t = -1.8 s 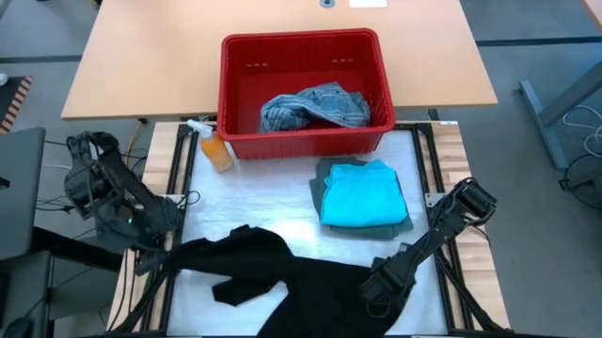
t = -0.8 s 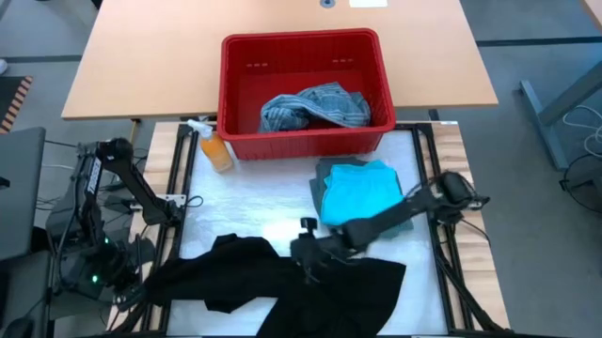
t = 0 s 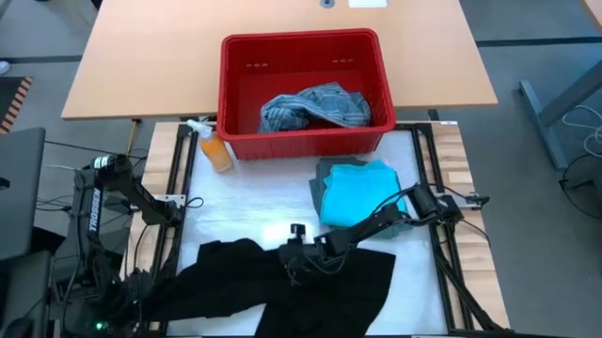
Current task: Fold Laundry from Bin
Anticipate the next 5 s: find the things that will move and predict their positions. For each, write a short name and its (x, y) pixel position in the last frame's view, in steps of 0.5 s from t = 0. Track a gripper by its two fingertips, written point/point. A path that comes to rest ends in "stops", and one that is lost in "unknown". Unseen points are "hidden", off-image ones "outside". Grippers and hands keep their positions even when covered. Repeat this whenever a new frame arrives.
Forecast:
black t-shirt: (284, 293) (289, 293) (294, 292) (296, 292) (296, 291) (296, 289) (297, 272) (309, 230) (286, 240) (288, 234) (290, 229)
robot's left gripper: (122, 328)/(122, 328) (168, 298)/(168, 298) (155, 312)/(155, 312) (155, 313)/(155, 313) (159, 310)/(159, 310) (162, 309)/(162, 309) (169, 269)/(169, 269) (196, 203)/(196, 203) (180, 181)/(180, 181) (187, 164)/(187, 164) (188, 165)/(188, 165)
robot's right gripper: (285, 254)/(285, 247) (339, 202)/(340, 200) (332, 267)/(332, 260) (272, 245)/(273, 233) (254, 243)/(253, 232) (256, 232)/(256, 230) (283, 183)/(283, 181) (349, 86)/(350, 84) (341, 123)/(342, 121) (314, 112)/(315, 111) (304, 97)/(305, 96)

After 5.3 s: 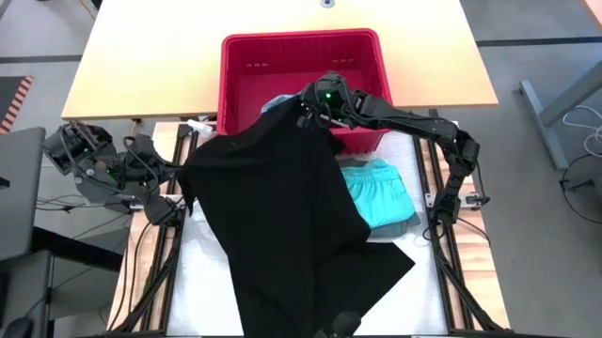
black t-shirt: (290, 228) (290, 228) (292, 232) (293, 237) (294, 249) (296, 254) (297, 256) (295, 257) (293, 258) stops
robot's left gripper: (188, 171)/(188, 171) (188, 173)/(188, 173) (189, 179)/(189, 179) (193, 191)/(193, 191) (193, 194)/(193, 194) (188, 214)/(188, 214) (186, 238)/(186, 238) (179, 246)/(180, 256) (230, 206)/(234, 218) (252, 183)/(258, 192) (250, 180)/(257, 187)
robot's right gripper: (302, 96)/(303, 95) (305, 99)/(308, 93) (320, 101)/(328, 90) (331, 103)/(339, 93) (338, 177)/(342, 164) (350, 289)/(351, 275) (371, 306)/(371, 293) (370, 308)/(370, 295) (368, 307)/(369, 294) (366, 305)/(367, 292) (367, 301)/(368, 288)

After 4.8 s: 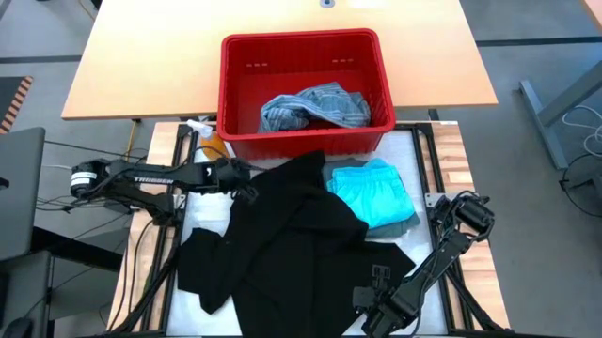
black t-shirt: (289, 259) (289, 259) (289, 259) (289, 259) (289, 259) (289, 259) (290, 257) (286, 247) (283, 239) (283, 242) (283, 252)
robot's left gripper: (246, 176)/(254, 183) (247, 182)/(254, 189) (253, 185)/(257, 190) (256, 188)/(257, 190) (256, 189)/(256, 189) (266, 189)/(266, 189) (243, 168)/(243, 168) (209, 142)/(209, 142) (185, 122)/(185, 122) (192, 116)/(192, 116) (209, 131)/(209, 131)
robot's right gripper: (368, 302)/(369, 289) (366, 302)/(367, 289) (369, 316)/(369, 302) (358, 318)/(358, 304) (363, 316)/(363, 308) (373, 308)/(373, 306) (392, 285)/(392, 284) (393, 272)/(393, 271) (402, 279)/(401, 277) (411, 306)/(410, 305) (385, 332)/(384, 330)

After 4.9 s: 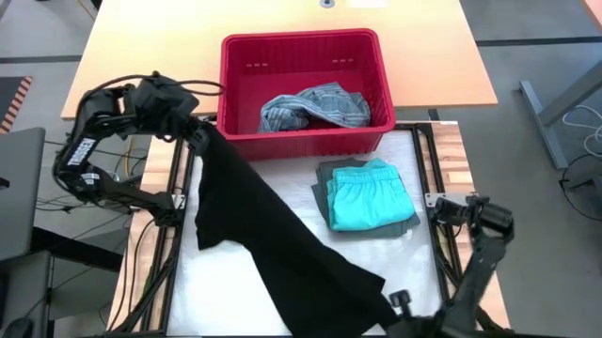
black t-shirt: (283, 251) (284, 257) (284, 259) (284, 259) (284, 259) (284, 259) (284, 259) (284, 259) (284, 259) (284, 257) (288, 239)
robot's left gripper: (205, 124)/(205, 124) (214, 143)/(214, 143) (212, 142)/(212, 142) (212, 143)/(212, 143) (213, 144)/(213, 144) (213, 144)/(213, 144) (213, 144)/(213, 144) (213, 144)/(213, 144) (213, 144)/(213, 144) (208, 144)/(208, 144) (198, 144)/(198, 144)
robot's right gripper: (393, 329)/(392, 327) (374, 334)/(372, 326) (383, 336)/(385, 321) (382, 321)/(392, 312) (376, 310)/(386, 302) (373, 312)/(382, 305) (369, 308)/(378, 300) (368, 312)/(377, 305) (367, 314)/(373, 308) (366, 310)/(366, 309) (378, 250)/(378, 249)

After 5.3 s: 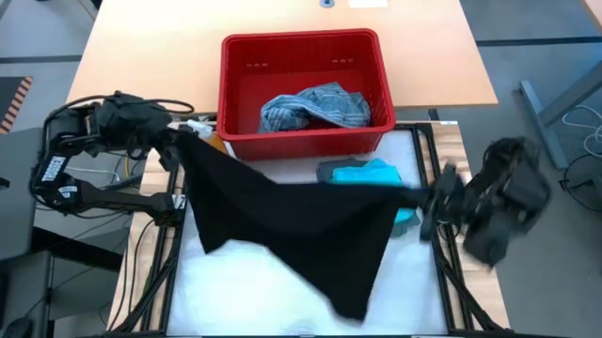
black t-shirt: (294, 218) (306, 166) (310, 157) (309, 168) (304, 189) (304, 238) (296, 250) (306, 174) (318, 135) (314, 149) (310, 163)
robot's left gripper: (183, 134)/(183, 134) (172, 115)/(172, 115) (176, 95)/(176, 95) (180, 97)/(180, 97) (198, 135)/(198, 135) (169, 192)/(169, 192) (204, 197)/(204, 197) (194, 79)/(194, 79) (229, 33)/(229, 33) (216, 14)/(216, 14) (231, 100)/(231, 100)
robot's right gripper: (398, 189)/(399, 188) (433, 122)/(434, 121) (446, 105)/(446, 104) (451, 99)/(452, 98) (412, 160)/(412, 159) (407, 302)/(407, 301) (379, 298)/(379, 296) (416, 118)/(417, 117) (451, 76)/(452, 74) (465, 55)/(466, 54) (416, 136)/(416, 134)

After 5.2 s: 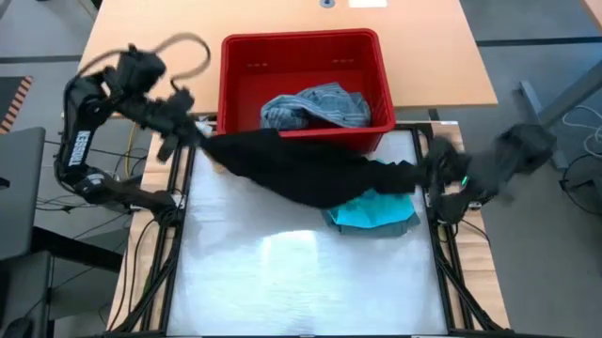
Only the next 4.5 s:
black t-shirt: (309, 169) (323, 211) (312, 248) (305, 252) (301, 256) stops
robot's left gripper: (213, 144)/(213, 144) (209, 216)/(209, 216) (196, 267)/(196, 267) (158, 281)/(158, 281) (157, 281)/(157, 281) (162, 277)/(162, 277) (161, 274)/(162, 279) (185, 272)/(185, 280) (247, 216)/(246, 224) (261, 180)/(261, 191)
robot's right gripper: (398, 179)/(398, 178) (395, 275)/(395, 273) outside outside outside outside outside (392, 330)/(397, 316) (379, 239)/(387, 226) (384, 202)/(392, 190)

